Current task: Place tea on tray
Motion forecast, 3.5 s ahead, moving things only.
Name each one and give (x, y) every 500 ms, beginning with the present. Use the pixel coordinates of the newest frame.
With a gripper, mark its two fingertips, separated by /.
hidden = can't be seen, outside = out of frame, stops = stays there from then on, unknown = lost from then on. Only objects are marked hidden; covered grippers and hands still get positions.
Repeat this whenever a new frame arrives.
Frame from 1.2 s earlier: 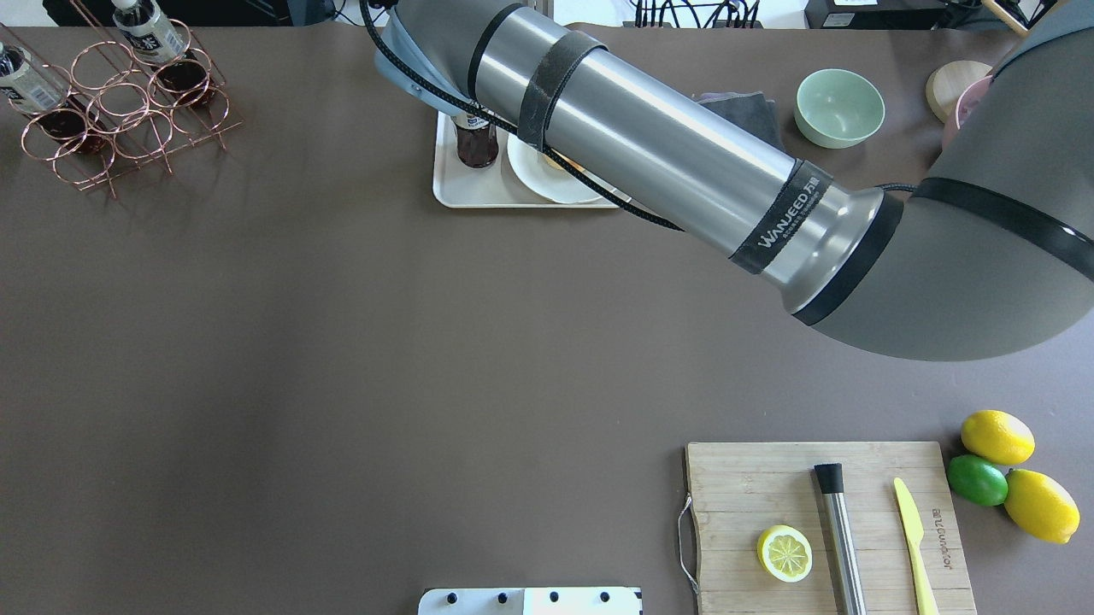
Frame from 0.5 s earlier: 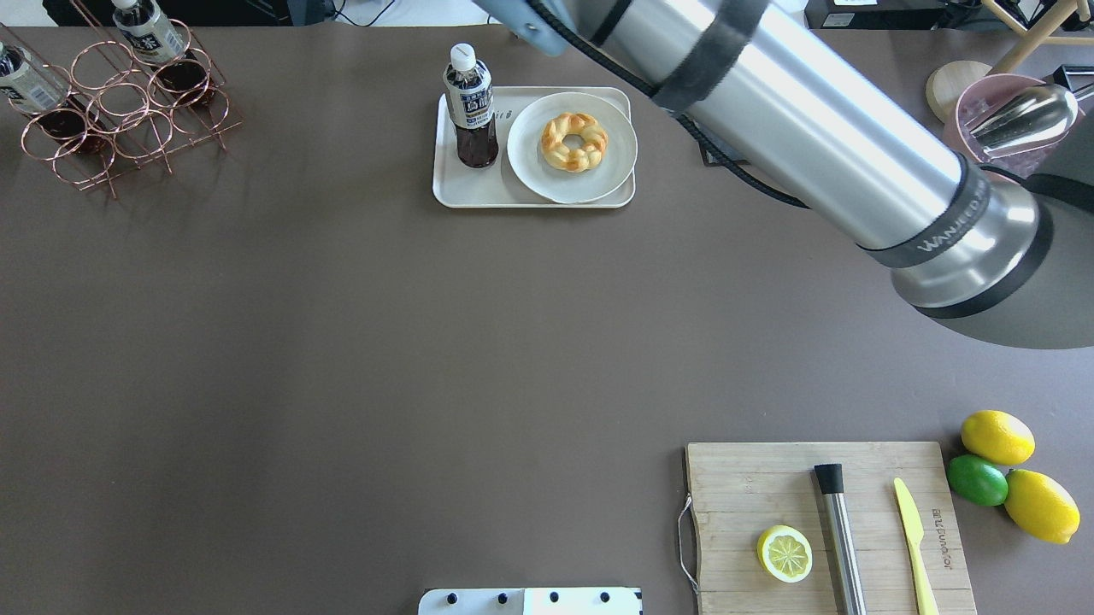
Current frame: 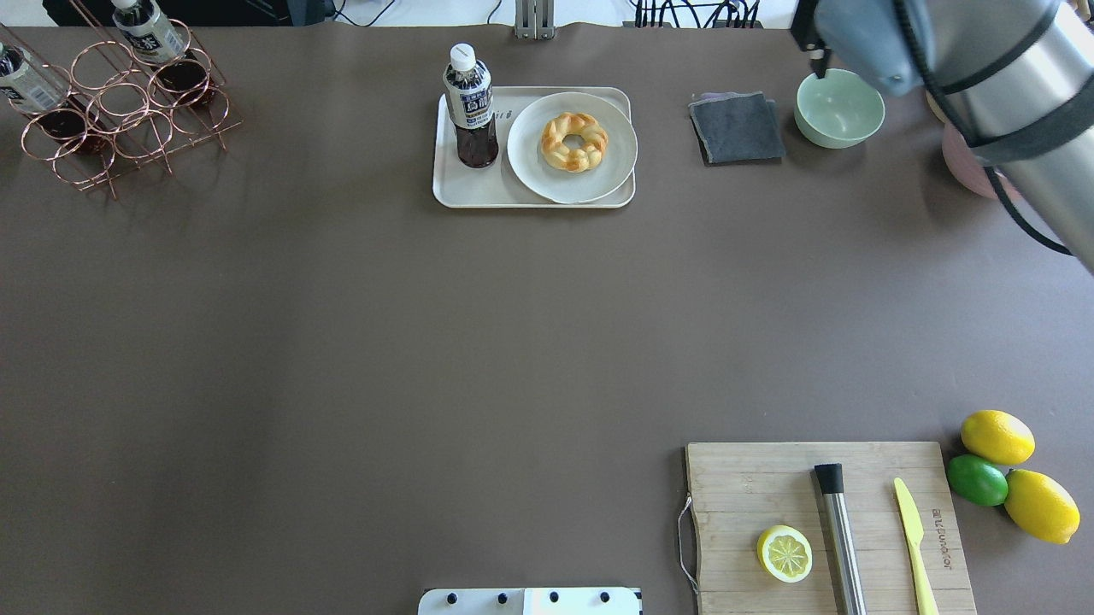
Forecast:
robot's right gripper: (805, 74)/(892, 49) (1067, 130)/outside outside outside outside outside outside outside

